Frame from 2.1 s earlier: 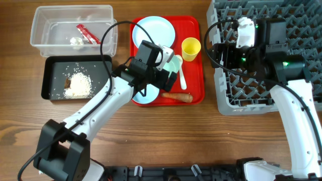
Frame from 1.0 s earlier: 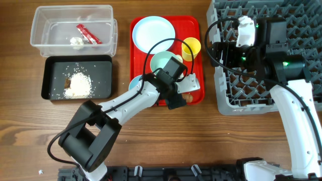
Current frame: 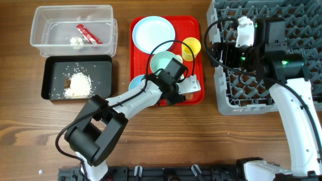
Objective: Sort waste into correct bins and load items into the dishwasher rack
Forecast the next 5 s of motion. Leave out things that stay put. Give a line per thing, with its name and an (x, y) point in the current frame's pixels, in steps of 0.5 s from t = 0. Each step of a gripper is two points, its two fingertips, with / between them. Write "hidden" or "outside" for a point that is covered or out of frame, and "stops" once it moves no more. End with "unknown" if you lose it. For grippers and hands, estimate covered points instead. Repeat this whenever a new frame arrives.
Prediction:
carrot: (178, 96) (178, 94) (178, 96) (178, 94) (180, 89) hidden hidden (102, 74) (105, 82) (108, 81) (108, 81)
robot's left gripper: (180, 86)/(183, 98) (177, 85)/(180, 97) (176, 84)/(180, 101) (176, 92)/(177, 95) (176, 92)/(177, 94) (184, 74)/(185, 76) (119, 64)/(121, 64) (99, 71)/(101, 70) (97, 79)/(108, 76) (88, 72)/(108, 65) (111, 61)/(134, 59)
robot's right gripper: (207, 51)/(231, 50) (207, 51)/(231, 50) (207, 51)/(231, 50) (207, 51)/(231, 50) (207, 51)/(231, 50) (207, 50)/(231, 49) (207, 50)/(231, 49) (207, 49)/(231, 48) (207, 50)/(231, 49) (206, 48)/(231, 47) (186, 46)/(208, 44)

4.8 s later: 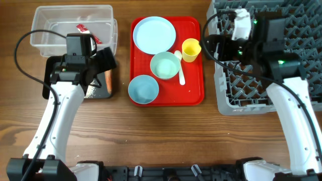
green bowl: (165, 65) (165, 65) (165, 65) (165, 65) (165, 65) (165, 68) (173, 57) (187, 44) hidden (242, 10) (241, 7)
robot's left gripper: (94, 61)/(116, 55) (116, 62)/(140, 62) (95, 61)/(118, 52) stops
robot's right gripper: (198, 41)/(221, 40) (172, 54)/(192, 53) (173, 65)/(185, 67) (177, 67)/(186, 67) (177, 67)/(181, 67) (178, 68)/(179, 68) (187, 57)/(187, 57) (225, 30)/(225, 30) outside outside (246, 3)/(247, 3)

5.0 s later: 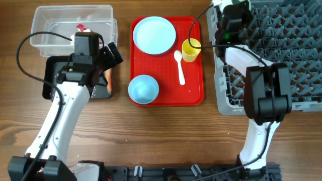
green bowl: (241, 7) (235, 10) (229, 20) stops
blue bowl: (143, 89) (143, 89) (143, 89) (143, 89) (143, 89) (143, 89) (142, 89) (142, 89) (140, 89) (141, 88) (147, 75)
robot's right gripper: (246, 3)/(247, 3) (232, 6)/(239, 2) (227, 3)/outside outside (166, 34)/(190, 22) (153, 71)/(165, 70) (149, 85)/(159, 87) (148, 88)/(157, 89) (152, 88)/(156, 89) (153, 89)/(156, 89) (158, 84)/(158, 84)

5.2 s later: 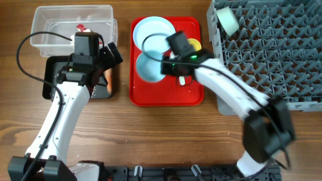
blue bowl: (151, 66) (238, 15) (258, 23) (251, 39) (251, 47) (241, 56) (233, 62) stops
robot's right gripper: (165, 69)/(165, 69) (270, 7)/(270, 7) (265, 13)/(265, 13) (253, 29)/(253, 29) (255, 37)/(255, 37) (232, 43)/(241, 33) (222, 40)/(238, 24) (184, 27)/(209, 16) (147, 53)/(171, 43) (159, 7)/(185, 3) (142, 37)/(163, 41)

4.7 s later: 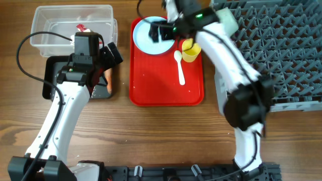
light blue plate: (154, 35) (154, 35) (154, 35) (154, 32) (142, 34) (138, 32) (138, 32) (138, 32) (138, 32) (138, 34) (139, 38)
robot's right gripper: (149, 36)/(171, 34) (148, 34)/(164, 40) (142, 46)/(157, 54) (151, 52)/(162, 57) (158, 50)/(165, 53) (155, 47)/(164, 50) (152, 42)/(161, 45) (153, 39)/(162, 42) (154, 40)/(161, 43) (156, 43)/(158, 44) (159, 43)/(159, 43)

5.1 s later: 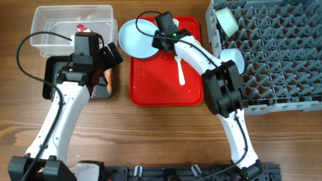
light blue plate: (139, 39) (151, 11) hidden hidden (263, 10) (262, 10) (257, 11) (247, 13) hidden (251, 26) (251, 26)
robot's right gripper: (161, 41)/(161, 42) (170, 8)/(170, 8) outside outside outside outside outside outside outside outside outside

